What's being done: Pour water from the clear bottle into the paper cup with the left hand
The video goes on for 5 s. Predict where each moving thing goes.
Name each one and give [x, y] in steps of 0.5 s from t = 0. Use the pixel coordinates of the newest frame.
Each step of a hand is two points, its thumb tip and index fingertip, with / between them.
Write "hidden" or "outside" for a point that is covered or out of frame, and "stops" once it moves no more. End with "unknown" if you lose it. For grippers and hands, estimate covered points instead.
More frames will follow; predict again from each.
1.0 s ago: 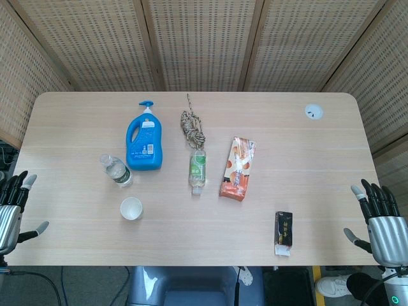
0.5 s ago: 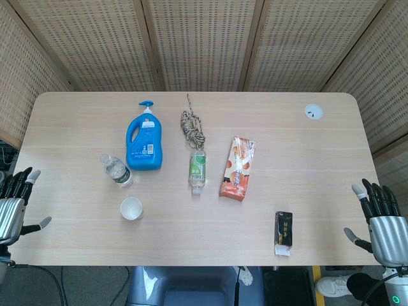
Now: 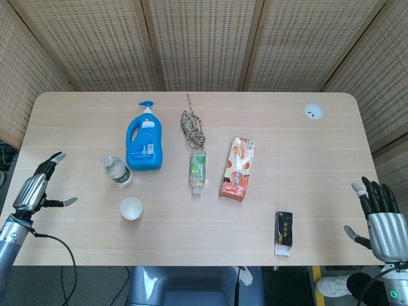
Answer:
clear plastic water bottle: [117, 171] [117, 171] [118, 171] [120, 171] [119, 168] [113, 162] [98, 163] [90, 184] [87, 197] stops
left robot hand: [76, 199]/[64, 154] [112, 184]/[103, 144] [122, 181]/[113, 142] [130, 178]/[119, 140] [129, 174]/[119, 143] [122, 169]/[120, 151] [107, 171]/[106, 152] [94, 194]/[101, 172] [93, 207]/[104, 187] [94, 207]/[106, 188] [95, 205]/[108, 185]

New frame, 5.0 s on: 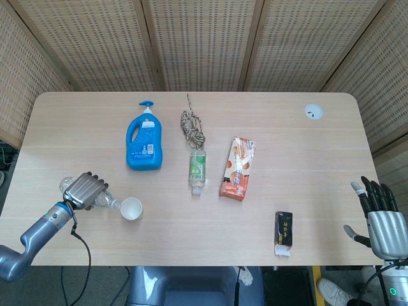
clear plastic water bottle: [87, 194] [89, 191] [91, 191] [93, 194] [96, 184] [106, 171] [113, 174] [113, 176] stops
left robot hand: [95, 205]/[108, 185] [97, 203]/[110, 184] [99, 202]/[112, 183] [101, 203]/[111, 184] [104, 193]/[105, 170] [117, 176]/[111, 158] [122, 179]/[118, 159] [122, 183]/[117, 155] [118, 188]/[107, 148] [76, 191]/[62, 145] [51, 206]/[33, 159]

